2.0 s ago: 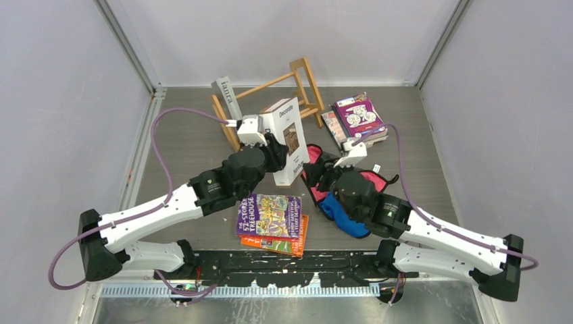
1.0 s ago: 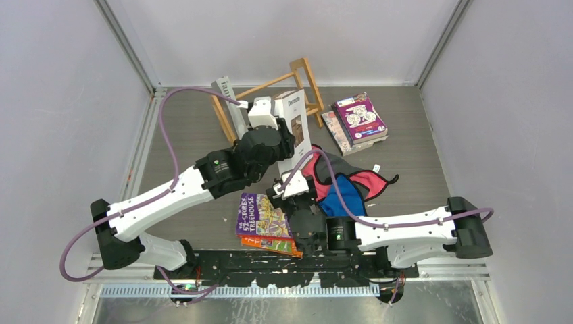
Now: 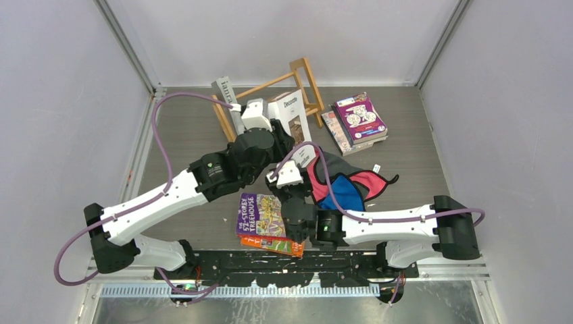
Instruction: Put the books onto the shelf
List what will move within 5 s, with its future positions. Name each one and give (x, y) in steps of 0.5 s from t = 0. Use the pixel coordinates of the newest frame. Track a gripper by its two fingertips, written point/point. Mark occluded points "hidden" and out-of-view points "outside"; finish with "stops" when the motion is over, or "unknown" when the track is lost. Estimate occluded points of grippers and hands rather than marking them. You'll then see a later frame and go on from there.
white Decorate book: (292, 128) (289, 152) (296, 151) (284, 114) (263, 98) (254, 108) (256, 108) (264, 106) (272, 105) (273, 107) (275, 110)
robot's left gripper: (281, 140)/(293, 139) (270, 139)/(288, 136) (241, 137)/(259, 132) (217, 142)/(235, 135) (206, 157)/(223, 151) (201, 162)/(218, 156) (201, 162)/(217, 156) (204, 164)/(220, 157) (207, 165)/(222, 158) (207, 167)/(221, 160) (207, 169)/(221, 163)
robot's right gripper: (281, 166)/(298, 162) (282, 162)/(297, 159) (289, 154)/(304, 151) (278, 104)/(294, 102) (251, 80)/(265, 77) (246, 89)/(259, 86) (251, 93)/(264, 90) (265, 110)/(278, 107) (271, 124)/(284, 122) (273, 129)/(286, 127) (274, 136)/(289, 133)

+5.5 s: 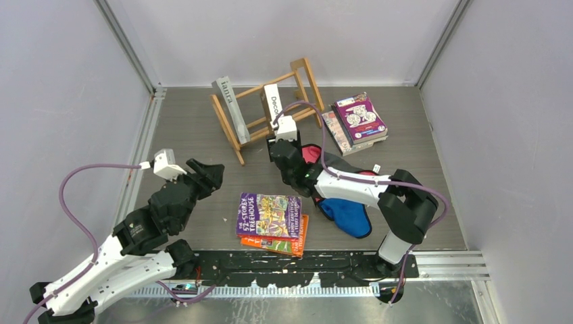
white Decorate book: (276, 113) (283, 134) (284, 139) (282, 140) (276, 129) (267, 115) (259, 102) (252, 100) (248, 101) (246, 104) (245, 106)
robot's left gripper: (209, 171)/(222, 165) (210, 173)/(223, 167) (209, 174)/(222, 167) (207, 174)/(220, 167) (204, 174)/(218, 168) (203, 175)/(217, 168) (199, 173)/(214, 167) stops
robot's right gripper: (275, 143)/(290, 140) (278, 145)/(293, 142) (277, 145)/(293, 142) (278, 133)/(289, 131) (281, 132)/(288, 131) (277, 118)/(285, 116) (254, 93)/(262, 91) (246, 92)/(254, 90) (242, 95)/(249, 93) (238, 99)/(246, 96) (235, 101)/(248, 96)

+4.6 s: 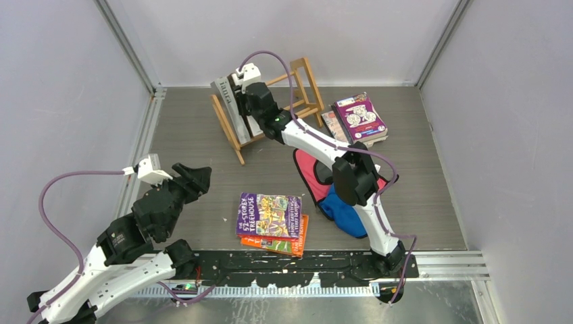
robot's left gripper: (195, 173)/(210, 167) (197, 174)/(212, 168) (198, 175)/(212, 169) (201, 178)/(215, 172) (226, 200)/(239, 196) (236, 209)/(250, 206) (241, 208)/(255, 205) stops
robot's right gripper: (237, 100)/(247, 96) (235, 103)/(248, 98) (235, 97)/(250, 91) (254, 107)/(269, 102) (282, 162)/(299, 157) (294, 189)/(310, 185) (292, 204)/(308, 201) (287, 210)/(303, 207) (291, 210)/(307, 208) stops

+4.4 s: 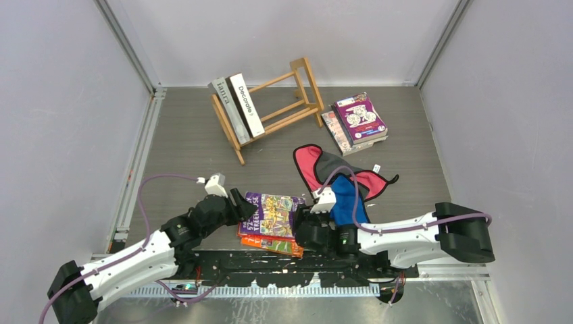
purple Treehouse book: (272, 216) (273, 216) (273, 216) (273, 216) (270, 216) (265, 215) (264, 213) (266, 210) (270, 205) stops
robot's left gripper: (244, 209)/(255, 206) (244, 210)/(255, 207) (244, 210)/(254, 207) (246, 209)/(255, 207) (242, 210)/(251, 207) (239, 209)/(249, 207) (238, 208)/(247, 206) (239, 205)/(251, 201) (237, 199)/(250, 195) (225, 202)/(237, 194) (231, 207)/(243, 198)
robot's right gripper: (294, 212)/(310, 211) (290, 211)/(305, 211) (291, 211)/(303, 212) (297, 209)/(303, 210) (291, 210)/(298, 210) (283, 210)/(290, 210) (279, 212)/(283, 211) (283, 205)/(287, 205) (289, 202)/(292, 202) stops

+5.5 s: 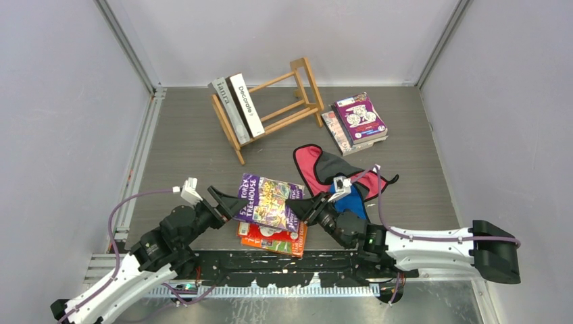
purple Treehouse book: (269, 203) (269, 201) (268, 200) (259, 204) (258, 203) (256, 199) (256, 187) (276, 164) (289, 153) stops
robot's left gripper: (237, 209)/(248, 199) (238, 210)/(249, 200) (236, 210)/(246, 199) (238, 209)/(246, 199) (238, 202)/(240, 199) (235, 196)/(238, 194) (238, 179)/(243, 177) (260, 155)/(266, 154) (275, 144)/(281, 144) stops
robot's right gripper: (287, 200)/(290, 200) (285, 199)/(288, 199) (286, 197)/(289, 197) (276, 201)/(278, 202) (276, 201)/(278, 202) (285, 201)/(292, 201) (296, 187)/(308, 185) (279, 189)/(294, 181) (269, 190)/(285, 182) (280, 172)/(294, 167) (282, 169)/(289, 166)

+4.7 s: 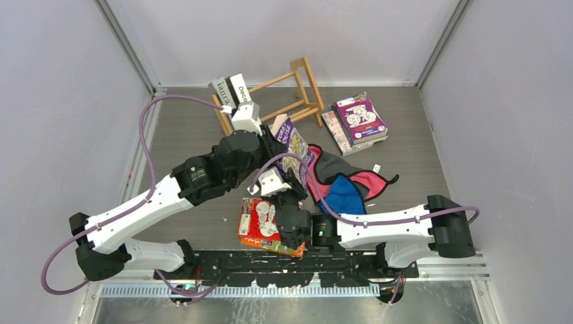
purple Treehouse book: (291, 151) (291, 147) (299, 125) (299, 93) (298, 84) stops
robot's left gripper: (278, 145)/(284, 145) (274, 144)/(284, 144) (225, 121)/(246, 117) (202, 113)/(221, 103) (202, 117)/(215, 107) (204, 121)/(213, 110) (206, 120)/(214, 109) (207, 123)/(215, 112) (207, 123)/(215, 112) (203, 132)/(212, 121) (212, 171)/(221, 162)
robot's right gripper: (283, 169)/(289, 166) (282, 168)/(289, 165) (302, 146)/(309, 144) (303, 102)/(309, 101) (299, 86)/(304, 84) (294, 86)/(299, 84) (304, 85)/(309, 83) (299, 85)/(311, 81) (306, 79)/(319, 75) (308, 79)/(322, 75) (291, 124)/(306, 119)

